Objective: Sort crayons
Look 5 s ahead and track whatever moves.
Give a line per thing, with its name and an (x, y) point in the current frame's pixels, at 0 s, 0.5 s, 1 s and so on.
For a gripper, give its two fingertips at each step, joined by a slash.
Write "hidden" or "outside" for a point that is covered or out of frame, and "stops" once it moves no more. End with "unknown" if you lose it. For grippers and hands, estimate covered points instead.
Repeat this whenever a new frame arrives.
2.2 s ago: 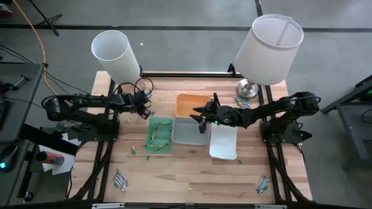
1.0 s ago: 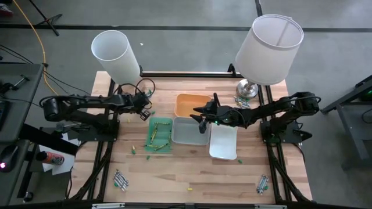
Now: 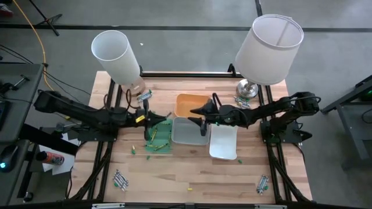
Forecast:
green crayon with gray wrapper: (166, 117) (172, 120) (189, 133) (212, 147) (220, 143) (228, 140) hidden hidden hidden (233, 138) (233, 138)
robot's left gripper: (167, 118)/(167, 118) (170, 120)/(170, 120) (188, 135)/(188, 135) (215, 150)/(215, 150) (217, 147)/(216, 151) (193, 136)/(192, 144) (162, 121)/(162, 130) (158, 119)/(157, 128) stops
robot's right gripper: (188, 118)/(190, 112) (188, 120)/(189, 113) (193, 117)/(194, 110) (194, 119)/(195, 111) (196, 120)/(198, 112) (196, 121)/(198, 112) (196, 121)/(198, 112) (196, 122)/(197, 114) (204, 154)/(202, 147) (221, 171)/(223, 166) (252, 185)/(257, 181)

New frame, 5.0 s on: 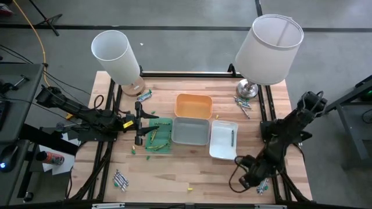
robot's right gripper: (252, 185)/(257, 181) (259, 189)/(264, 185) (263, 185)/(263, 185) (265, 187)/(265, 187) (264, 186)/(264, 186) (263, 185)/(263, 185) (256, 182)/(256, 182) (253, 181)/(253, 181) (254, 180)/(259, 179) (251, 178)/(259, 177) (251, 182)/(258, 180)

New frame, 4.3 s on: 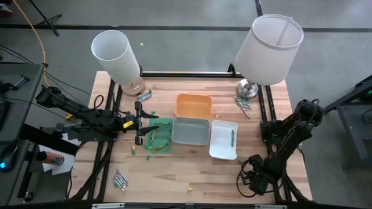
robot's right gripper: (253, 179)/(261, 177) (252, 183)/(259, 180) (250, 180)/(257, 178) (252, 177)/(252, 177) (253, 176)/(253, 176) (241, 184)/(241, 184) (211, 159)/(211, 159) (212, 137)/(212, 137) (215, 127)/(215, 127) (214, 136)/(214, 136) (215, 135)/(215, 135)

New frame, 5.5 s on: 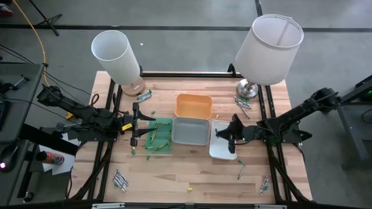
robot's left gripper: (156, 120)/(156, 129) (156, 120)/(156, 129) (156, 120)/(156, 129) (156, 120)/(156, 128) (156, 119)/(156, 127) (157, 109)/(159, 117) (145, 96)/(149, 99) (141, 97)/(143, 98) (142, 97)/(142, 97) (144, 98)/(144, 98) (146, 101)/(146, 101)
robot's right gripper: (216, 134)/(216, 134) (216, 135)/(216, 131) (216, 132)/(216, 127) (215, 131)/(215, 126) (215, 130)/(215, 125) (215, 126)/(215, 121) (212, 124)/(213, 119) stops

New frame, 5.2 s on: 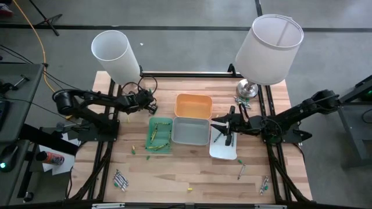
robot's left gripper: (148, 101)/(148, 101) (145, 96)/(145, 96) (144, 96)/(144, 96) (147, 98)/(147, 98) (146, 98)/(146, 98) (144, 97)/(148, 99) (144, 97)/(148, 100) (146, 101)/(148, 103) (145, 101)/(145, 101) (153, 98)/(153, 98) (165, 114)/(165, 114)

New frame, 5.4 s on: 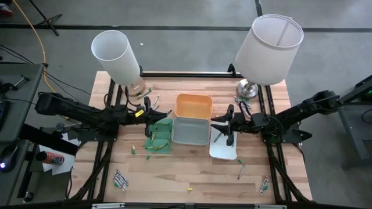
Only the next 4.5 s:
green crayon with gray wrapper: (167, 115) (174, 121) (179, 124) (182, 125) (183, 125) (184, 125) hidden hidden (214, 150) (214, 150)
robot's left gripper: (167, 115)/(167, 115) (175, 120)/(175, 120) (178, 125)/(178, 125) (183, 127)/(183, 127) (184, 126)/(184, 126) (184, 125)/(184, 128) (171, 113)/(172, 120) (163, 111)/(164, 117) stops
robot's right gripper: (211, 124)/(211, 119) (197, 123)/(198, 118) (184, 126)/(185, 121) (184, 126)/(185, 121) (184, 126)/(185, 122) (185, 125)/(185, 124) (198, 126)/(198, 125) (217, 136)/(218, 136) (219, 144)/(221, 142) (219, 129)/(222, 126)

